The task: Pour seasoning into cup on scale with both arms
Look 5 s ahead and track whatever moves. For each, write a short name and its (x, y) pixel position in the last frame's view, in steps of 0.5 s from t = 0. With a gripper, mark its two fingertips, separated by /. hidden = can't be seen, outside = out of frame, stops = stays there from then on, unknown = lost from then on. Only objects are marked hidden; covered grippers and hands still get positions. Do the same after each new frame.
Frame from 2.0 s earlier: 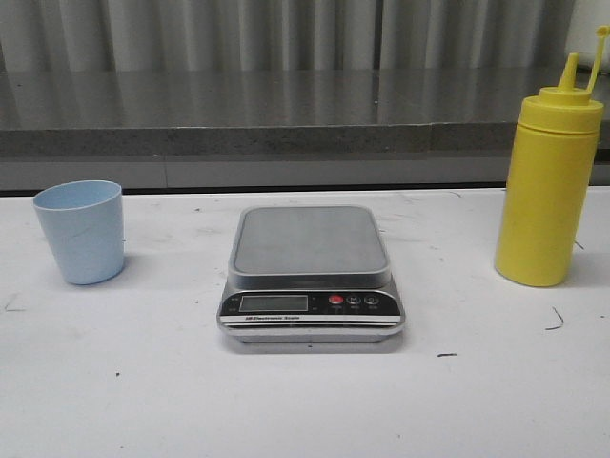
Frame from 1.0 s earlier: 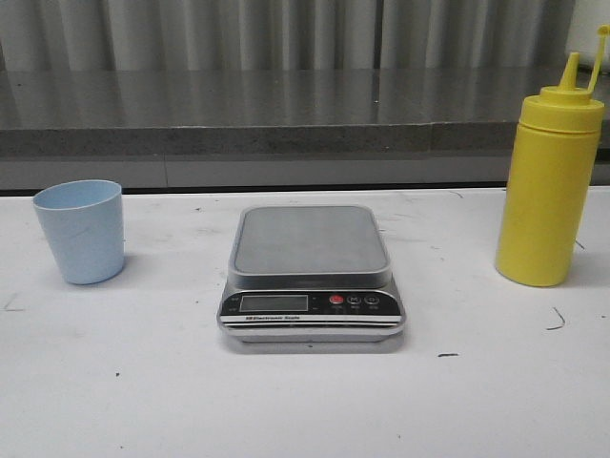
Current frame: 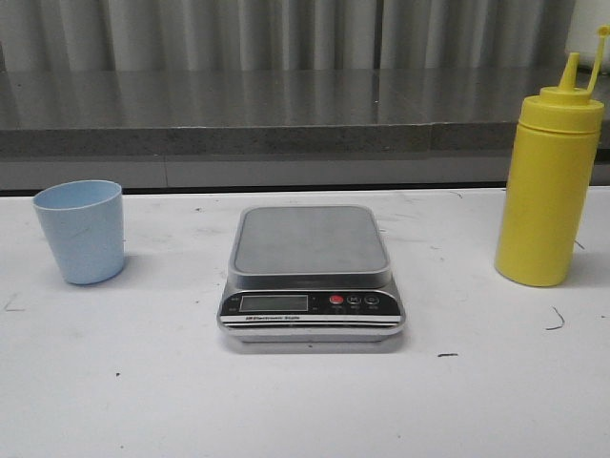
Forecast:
light blue plastic cup: (82, 232) (82, 232) (82, 232) (82, 232) (82, 232) (89, 225) (252, 134) (291, 179) (305, 196) (302, 197) (300, 198)
robot's left gripper: outside outside outside outside/(2, 146) (18, 204)/(63, 207) (49, 200)/(52, 200) (206, 103)/(208, 103) (271, 145)/(273, 145) (267, 163)/(273, 164) (233, 97)/(273, 104) outside

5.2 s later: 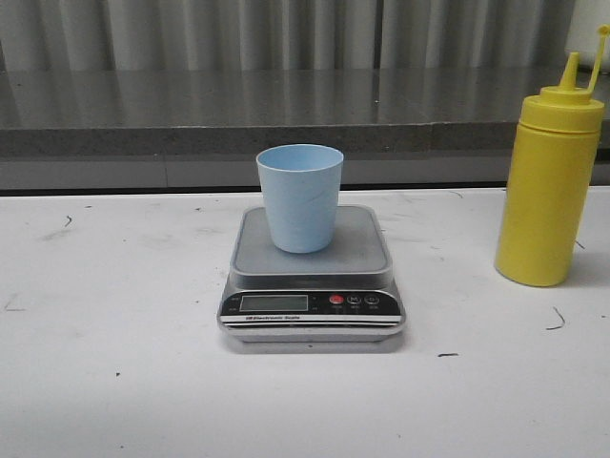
yellow squeeze bottle: (548, 179) (548, 179) (548, 179) (548, 179) (548, 179) (548, 179) (548, 179) (546, 165) (544, 140) (534, 113) (498, 79)
robot's right gripper: outside outside outside outside outside outside (570, 194)/outside (517, 180)/(579, 182) (501, 189)/(552, 191) (501, 131)/(550, 113) (484, 123)/(499, 77)

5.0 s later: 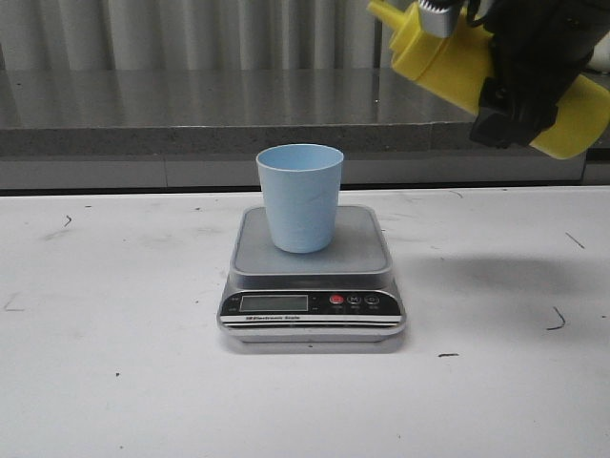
yellow squeeze bottle: (498, 79) (446, 95) (447, 79) (441, 68) (496, 71) (568, 77) (575, 127) (555, 159) (556, 175) stops
robot's right gripper: (485, 123)/(500, 77) (460, 127)/(445, 78) (464, 102)/(440, 55) (458, 91)/(434, 44) (454, 125)/(469, 76) (539, 93)/(588, 72) (533, 157)/(581, 147) (502, 178)/(545, 170) (503, 187)/(552, 180) (537, 193)/(594, 189) outside

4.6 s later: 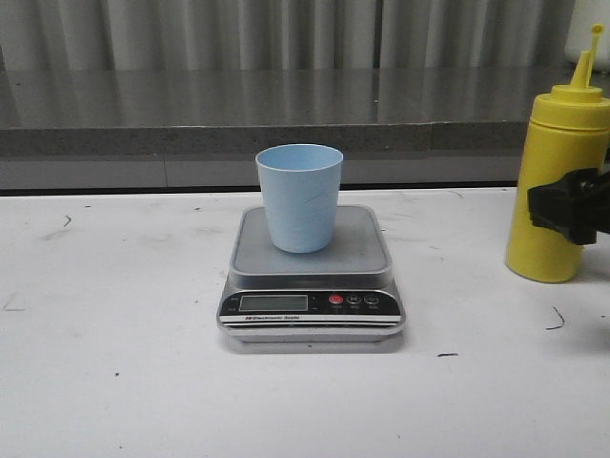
robot's right gripper: (550, 194)/(608, 192) outside outside outside stops

